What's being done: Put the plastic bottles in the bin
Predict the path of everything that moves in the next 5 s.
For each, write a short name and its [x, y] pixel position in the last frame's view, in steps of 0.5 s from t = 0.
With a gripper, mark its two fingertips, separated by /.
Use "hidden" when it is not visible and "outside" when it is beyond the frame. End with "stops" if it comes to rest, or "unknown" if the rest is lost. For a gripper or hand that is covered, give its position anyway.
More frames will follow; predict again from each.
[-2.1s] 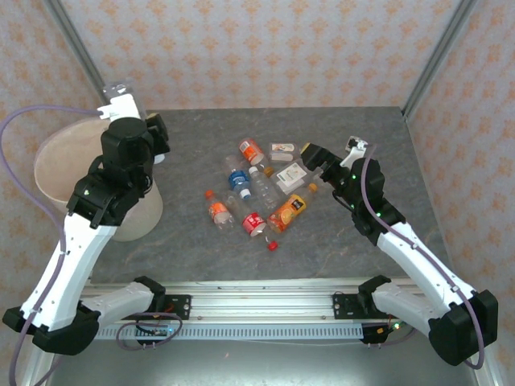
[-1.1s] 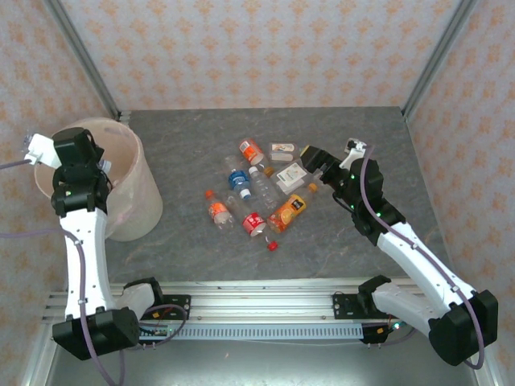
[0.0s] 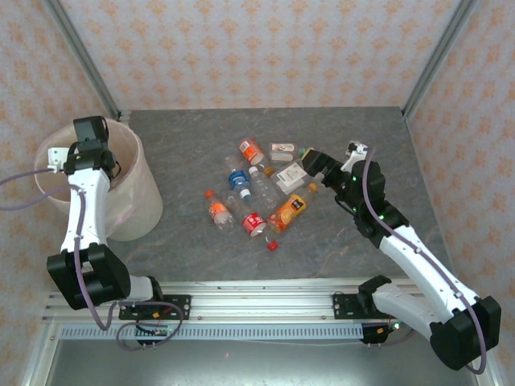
small soda bottle with orange cap: [219, 211] [219, 211] [219, 211] [219, 211] [219, 211] [219, 211] [216, 211] [214, 211] [207, 204] [202, 167] [167, 137]
robot's left gripper: [89, 175]/[87, 145] [93, 157]/[95, 122] [122, 144]/[142, 113] [201, 156]/[234, 142] [209, 206]/[238, 195] [202, 217]/[225, 207] [204, 219]/[223, 210] [205, 221]/[220, 214] [202, 209]/[216, 203] [198, 177]/[213, 171] [167, 145]/[185, 138]
robot's right gripper: [308, 152]/[328, 162] [308, 152]/[328, 162] [308, 153]/[328, 163] [308, 154]/[328, 165] [308, 158]/[329, 169] [308, 160]/[329, 170] [308, 161]/[330, 172] [308, 162]/[330, 172] [306, 164]/[328, 174] stops

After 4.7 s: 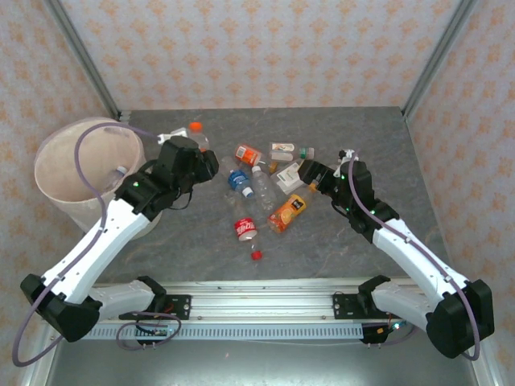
small soda bottle with orange cap: [200, 153] [146, 126] [121, 141] [97, 155] [77, 166] hidden hidden [90, 199] stops
robot's left gripper: [194, 164]/[211, 158] [140, 140]/[159, 131] [84, 157]/[99, 141] [73, 181]/[84, 163] [71, 194]/[87, 165] [77, 188]/[99, 155] [169, 155]/[197, 139] [211, 194]/[238, 182] [222, 209]/[247, 199] [228, 213]/[246, 207] [232, 210]/[245, 207]
robot's right gripper: [304, 165]/[326, 175] [303, 165]/[325, 175] [302, 165]/[324, 174] [302, 164]/[324, 174] [302, 164]/[324, 174] [301, 165]/[323, 175] [306, 166]/[328, 177] [324, 173]/[346, 190] [326, 175]/[348, 192] [325, 176]/[347, 194] [328, 166]/[348, 183]

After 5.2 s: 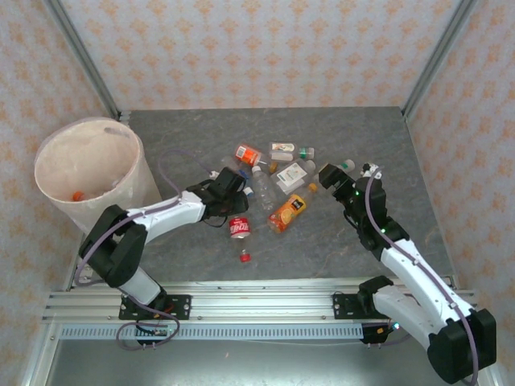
cola bottle with red label: [238, 224] [218, 174] [152, 149] [92, 143] hidden hidden hidden [108, 186] [108, 186] hidden hidden
robot's left gripper: [231, 205]/[242, 203] [209, 149]/[223, 147] [120, 118]/[138, 114] [41, 109]/[60, 100] [1, 139]/[17, 128] [26, 159]/[41, 149] [48, 165]/[75, 152] [35, 161]/[69, 138] [102, 135]/[126, 114] [152, 134]/[173, 119] [143, 147]/[165, 130]
robot's right gripper: [327, 168]/[346, 182] [324, 164]/[345, 175] [323, 164]/[344, 175] [321, 164]/[341, 175] [320, 164]/[340, 175] [319, 162]/[339, 173] [315, 159]/[335, 170] [314, 159]/[335, 170] [329, 163]/[349, 180] [326, 161]/[346, 179] [317, 167]/[338, 182]

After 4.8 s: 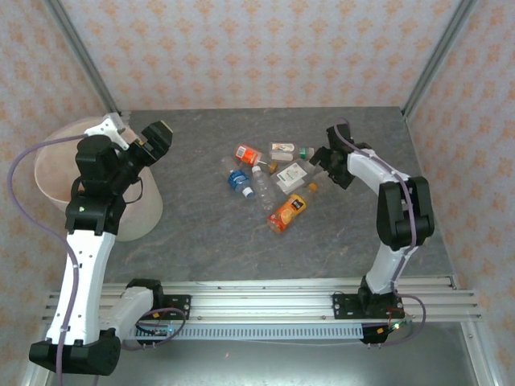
clear bottle with green neck band: [330, 178] [332, 179] [333, 178] [335, 177] [334, 172] [332, 166] [330, 159] [298, 167] [275, 171] [270, 175] [268, 176]
robot's left gripper: [142, 142]/[165, 126] [142, 150]/[165, 133] [141, 150]/[164, 133] [141, 152]/[163, 134] [141, 158]/[162, 139] [145, 162]/[164, 143] [184, 171]/[204, 157] [239, 167]/[262, 157] [256, 158]/[278, 151] [256, 158]/[272, 153] [261, 157]/[271, 153]
robot's right gripper: [318, 163]/[339, 179] [324, 176]/[343, 191] [327, 186]/[349, 196] [331, 187]/[354, 192] [333, 187]/[348, 190] [339, 170]/[354, 175] [320, 175]/[334, 180] [288, 185]/[301, 186] [270, 190]/[282, 188] [267, 196]/[279, 194] [267, 197]/[278, 195]

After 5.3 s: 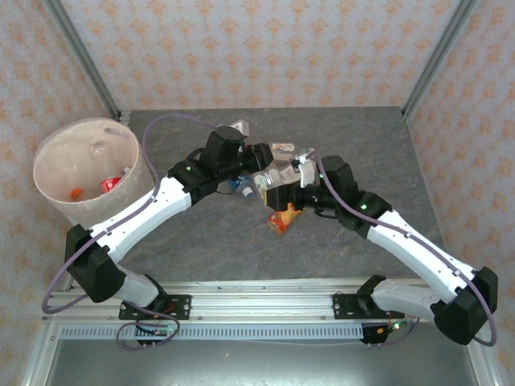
clear bottle with green neck band: [266, 175] [228, 166] [152, 145] [105, 143] [102, 154] [104, 158] stops
robot's left gripper: [259, 156]/[270, 152] [223, 146]/[235, 142] [121, 111]/[136, 104] [66, 122]/[79, 113] [82, 141]/[93, 129] [86, 149]/[103, 126] [107, 130]/[132, 107] [175, 125]/[204, 110] [216, 154]/[245, 144] [215, 170]/[240, 160] [222, 181]/[244, 172]
robot's right gripper: [265, 194]/[282, 188] [298, 173]/[328, 170] [318, 164]/[350, 169] [319, 164]/[352, 169] [324, 165]/[356, 171] [324, 166]/[357, 172] [336, 164]/[368, 176] [338, 163]/[369, 176] [337, 167]/[367, 180] [341, 171]/[372, 183] [341, 171]/[371, 184]

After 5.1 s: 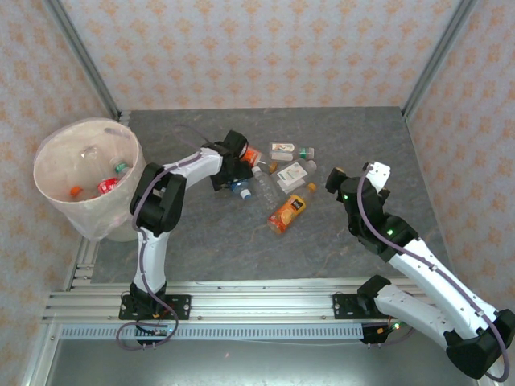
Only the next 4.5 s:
water bottle with blue label: [235, 179] [234, 177] [233, 175] [223, 164] [206, 149] [157, 129] [98, 130] hidden hidden [87, 191]
robot's left gripper: [223, 184]/[245, 176] [226, 183]/[243, 177] [226, 176]/[240, 171] [216, 167]/[231, 162] [200, 151]/[215, 145] [156, 128]/[173, 120] [83, 132]/[97, 116] [41, 158]/[56, 141] [46, 171]/[70, 158] [35, 180]/[67, 159]
robot's right gripper: [341, 171]/[372, 184] [341, 171]/[372, 184] [336, 172]/[367, 183] [307, 175]/[335, 178] [304, 176]/[332, 177] [304, 175]/[333, 177] [304, 175]/[332, 177] [302, 176]/[330, 178] [296, 176]/[323, 178] [296, 176]/[324, 178]

